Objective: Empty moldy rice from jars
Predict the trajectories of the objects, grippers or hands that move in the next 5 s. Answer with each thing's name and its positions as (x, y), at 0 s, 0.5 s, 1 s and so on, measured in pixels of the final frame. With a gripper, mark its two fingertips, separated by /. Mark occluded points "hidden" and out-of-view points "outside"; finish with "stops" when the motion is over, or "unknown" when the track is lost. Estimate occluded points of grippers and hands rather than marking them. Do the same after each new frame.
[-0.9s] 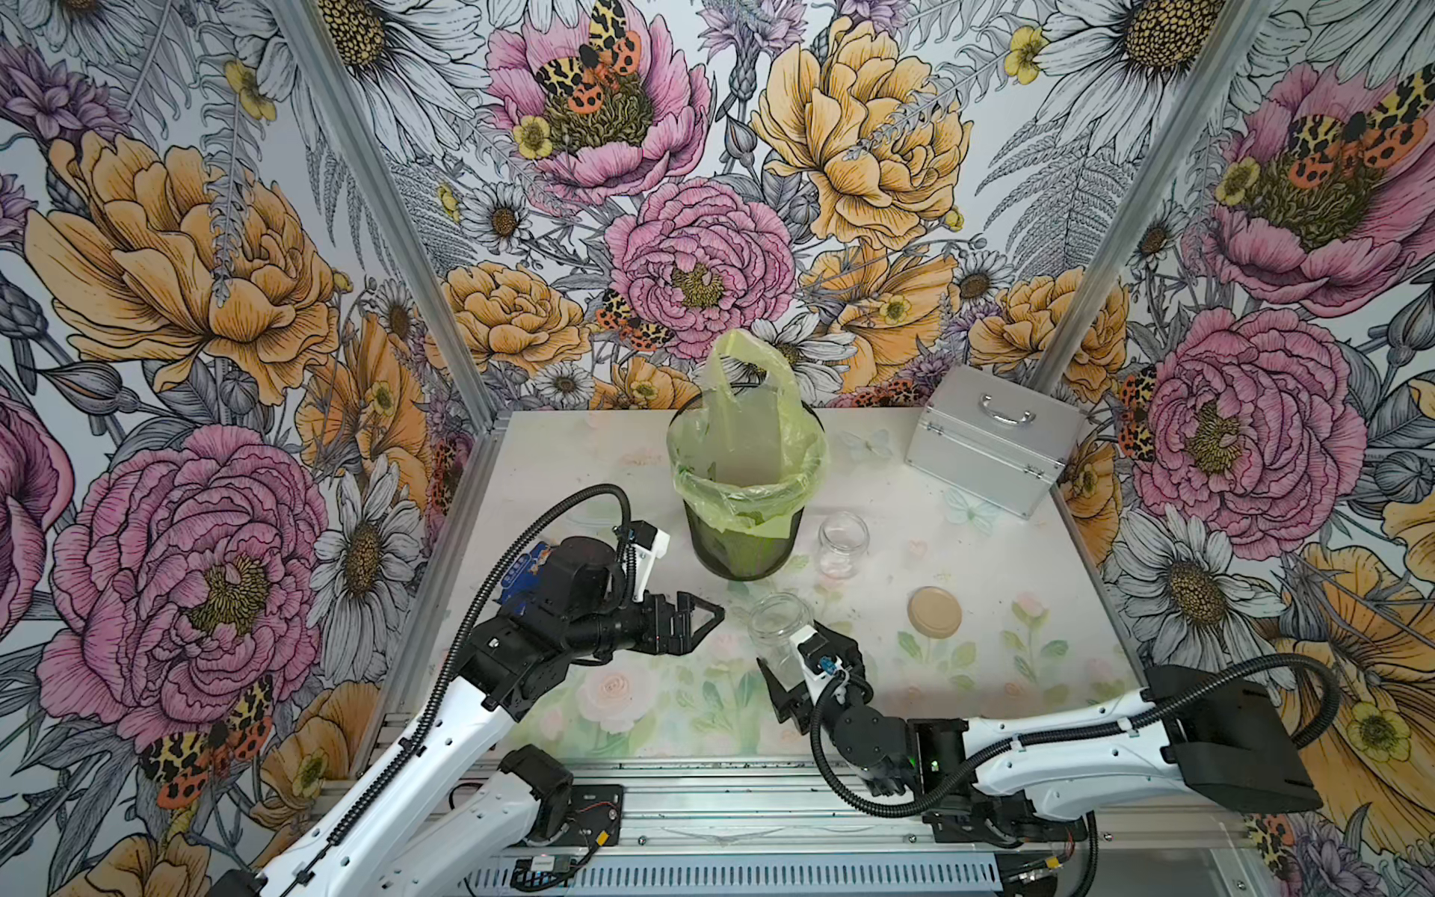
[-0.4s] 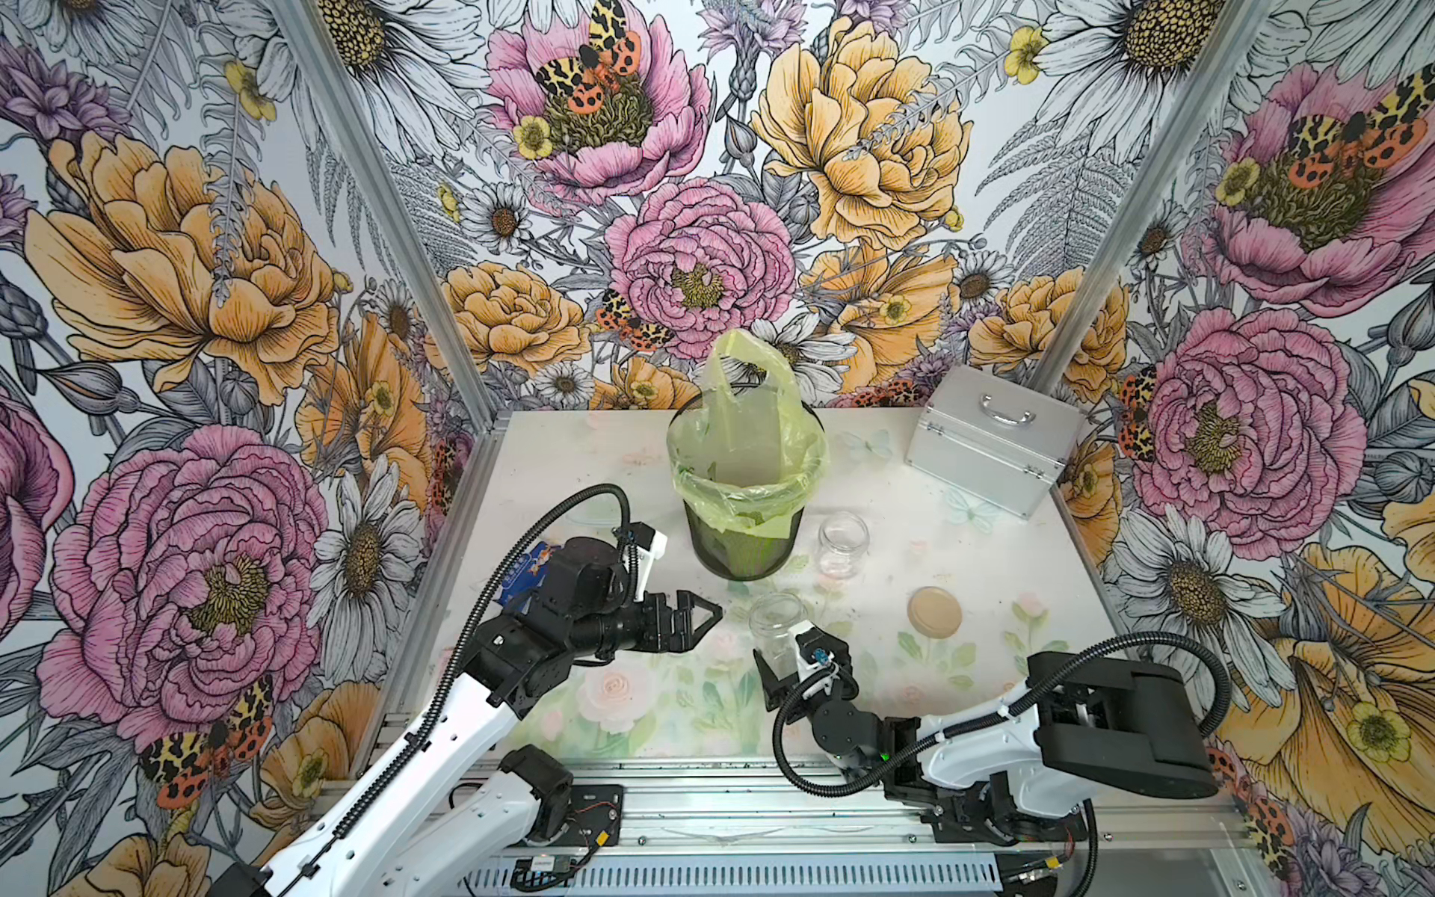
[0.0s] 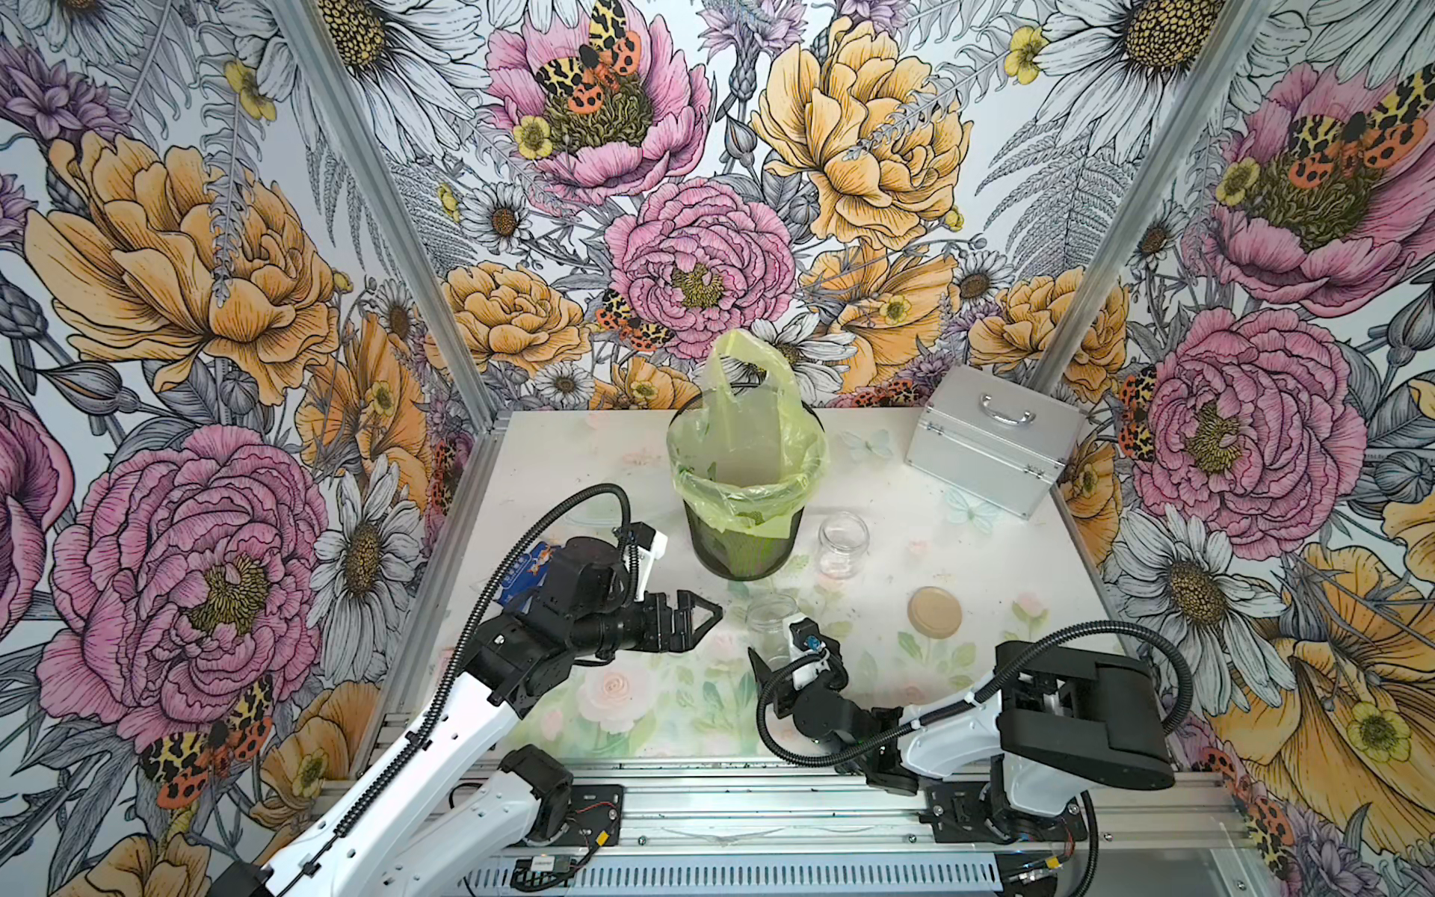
clear glass jar: (771, 623) (761, 621) (756, 619) (754, 619) (753, 626) (748, 635) (741, 639) stops
robot's left gripper: (673, 613)/(721, 614) (672, 612)/(719, 613) (670, 611)/(719, 611) (676, 621)/(731, 617) (692, 614)/(746, 609) (690, 628)/(742, 623) (681, 631)/(731, 625) (670, 637)/(721, 629) (670, 621)/(721, 613) (638, 582)/(688, 571) (574, 557)/(632, 543)
robot's right gripper: (753, 649)/(801, 630) (742, 647)/(789, 633) (736, 643)/(783, 633) (731, 647)/(777, 639) (726, 654)/(772, 645) (723, 661)/(769, 649) (718, 668)/(766, 652) (714, 688)/(768, 662) (723, 683)/(779, 655) (777, 666)/(834, 639) (875, 578)/(943, 572)

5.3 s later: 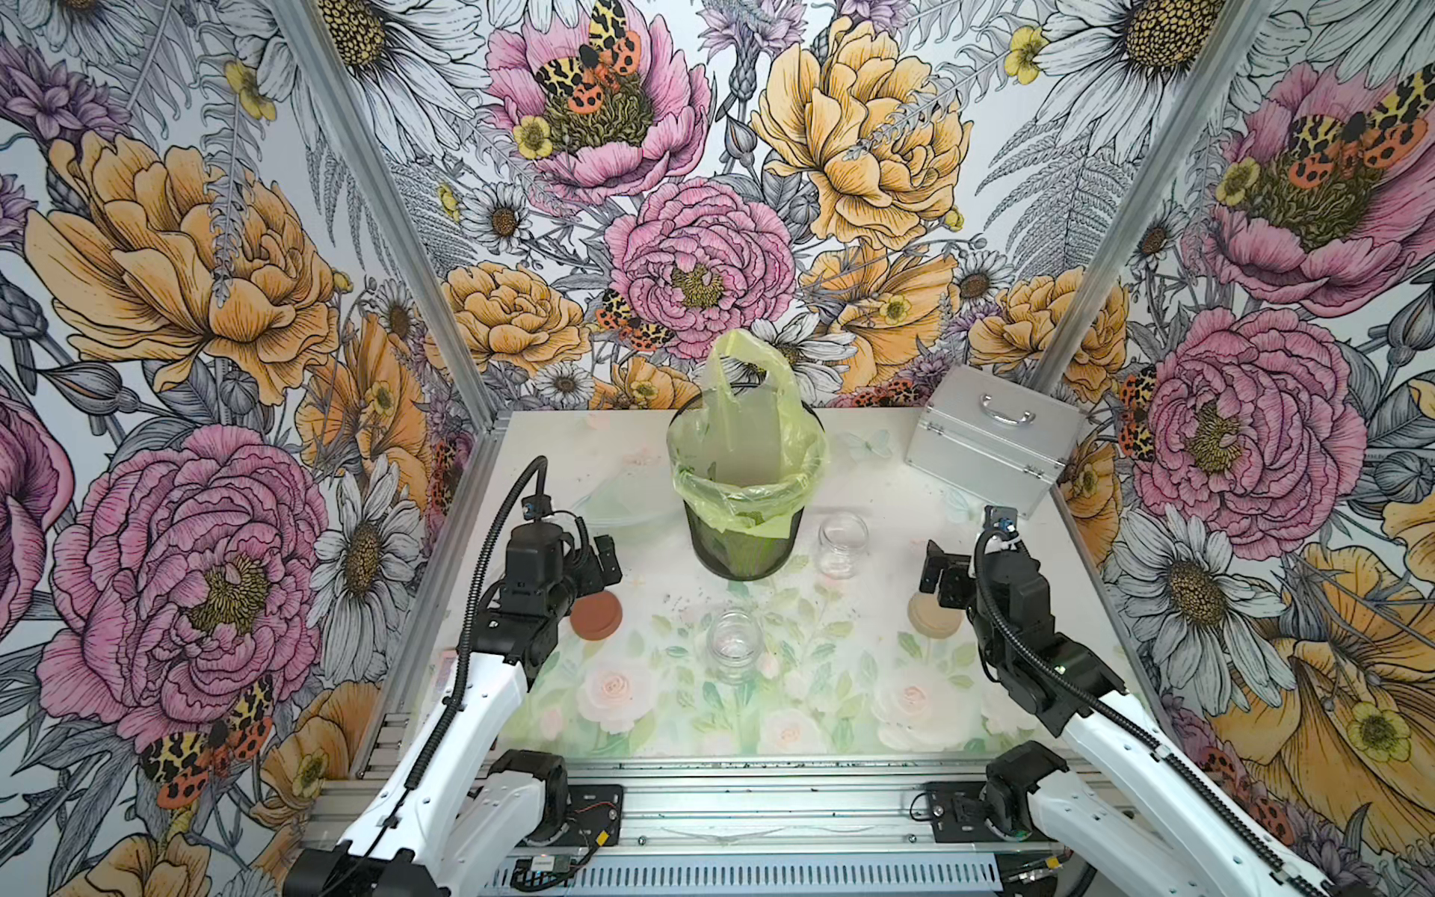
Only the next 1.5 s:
robot's left gripper: (552, 557)/(610, 542) (524, 547)/(579, 527) (525, 530)/(580, 516) (547, 522)/(603, 518)

